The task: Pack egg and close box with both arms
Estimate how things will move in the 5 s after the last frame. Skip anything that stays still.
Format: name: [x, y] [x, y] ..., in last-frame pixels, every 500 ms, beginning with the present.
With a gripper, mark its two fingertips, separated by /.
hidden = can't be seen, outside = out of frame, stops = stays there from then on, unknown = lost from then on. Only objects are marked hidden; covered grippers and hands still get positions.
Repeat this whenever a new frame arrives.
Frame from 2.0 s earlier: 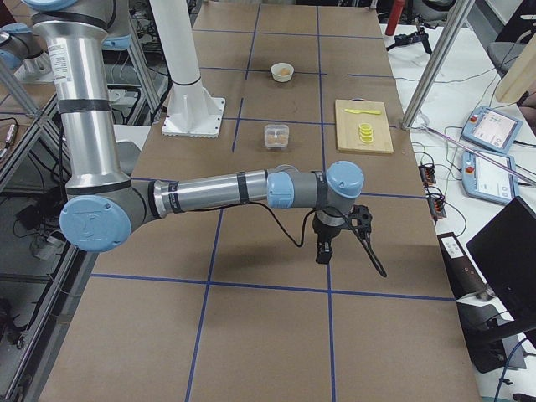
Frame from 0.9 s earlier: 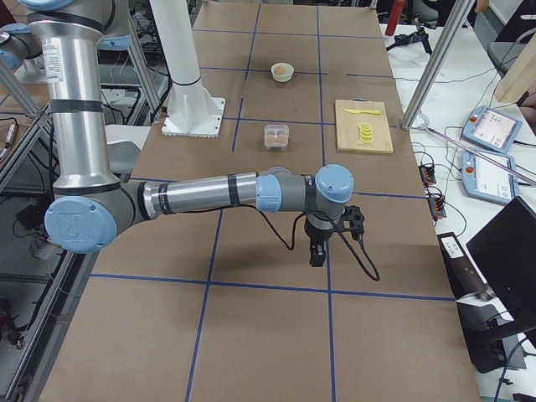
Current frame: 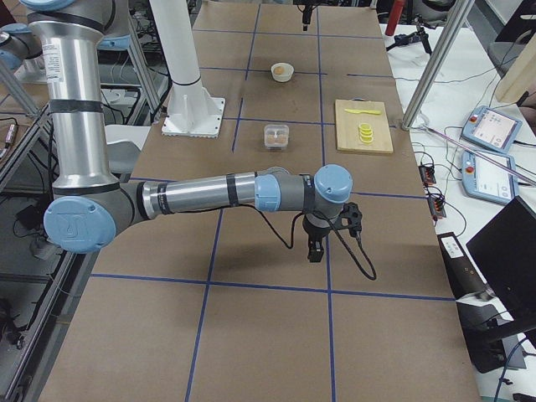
robot's left gripper: [308, 25]/[305, 31] [299, 48]/[297, 55] [292, 59]/[292, 70] [287, 62]/[287, 73] [283, 64]/[283, 75] [283, 65]/[283, 76] [281, 67]/[281, 78] [279, 67]/[279, 78] stops

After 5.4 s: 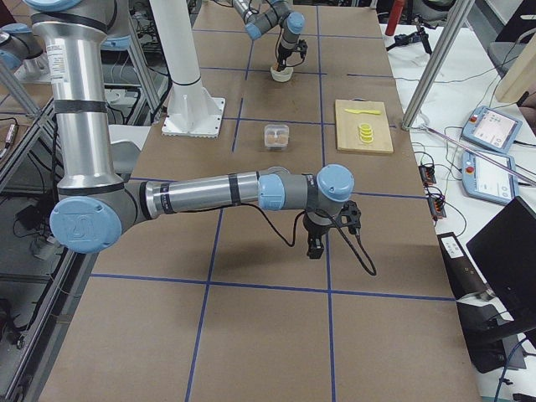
brown egg: [281, 69] [283, 70] [286, 71] [282, 83] [276, 100] [273, 111] [273, 117] [274, 123] [275, 126] stops
robot's left gripper: [278, 68]/[277, 75] [284, 63]/[284, 70] [287, 72]/[287, 78] [285, 88]/[281, 92] [276, 105]/[270, 107] [275, 115]/[268, 117] [275, 124]/[267, 126] [276, 128]/[268, 130] stops

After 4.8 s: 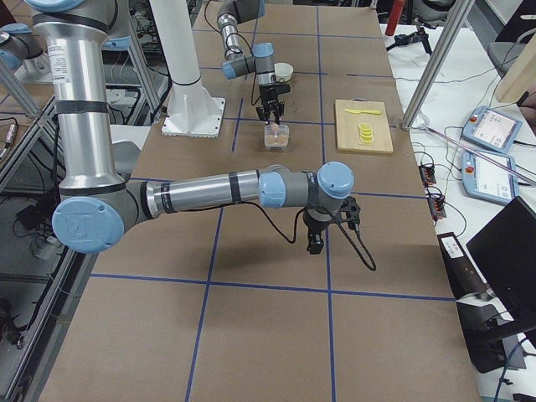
robot's left gripper: [277, 129]/[269, 132] [280, 126]/[265, 131] [298, 109]/[286, 115] [318, 72]/[311, 80] [329, 46]/[322, 55] [330, 43]/[323, 52] [331, 41]/[324, 50] [331, 28]/[325, 37] [332, 3]/[325, 12] outside outside
robot's right gripper: [307, 223]/[310, 249] [307, 223]/[310, 249] [308, 206]/[310, 232] [307, 177]/[307, 200] [294, 149]/[292, 164] [282, 136]/[282, 136] [289, 119]/[289, 119] [305, 136]/[304, 143] [313, 181]/[313, 202] [305, 221]/[308, 246] [296, 233]/[298, 261]

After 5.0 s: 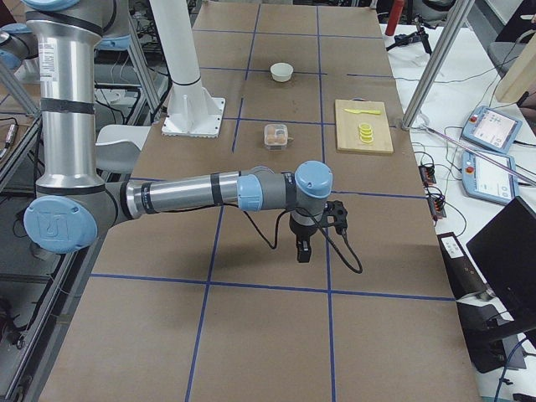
robot's left gripper: outside outside outside/[303, 1] outside/[305, 2] outside/[306, 1] outside/[304, 2] stops
robot's right gripper: [296, 233]/[299, 260] [290, 236]/[291, 264] [290, 237]/[291, 265] [291, 235]/[293, 263] [292, 236]/[294, 264] [293, 237]/[295, 265] [294, 241]/[295, 269] [293, 242]/[294, 270] stops

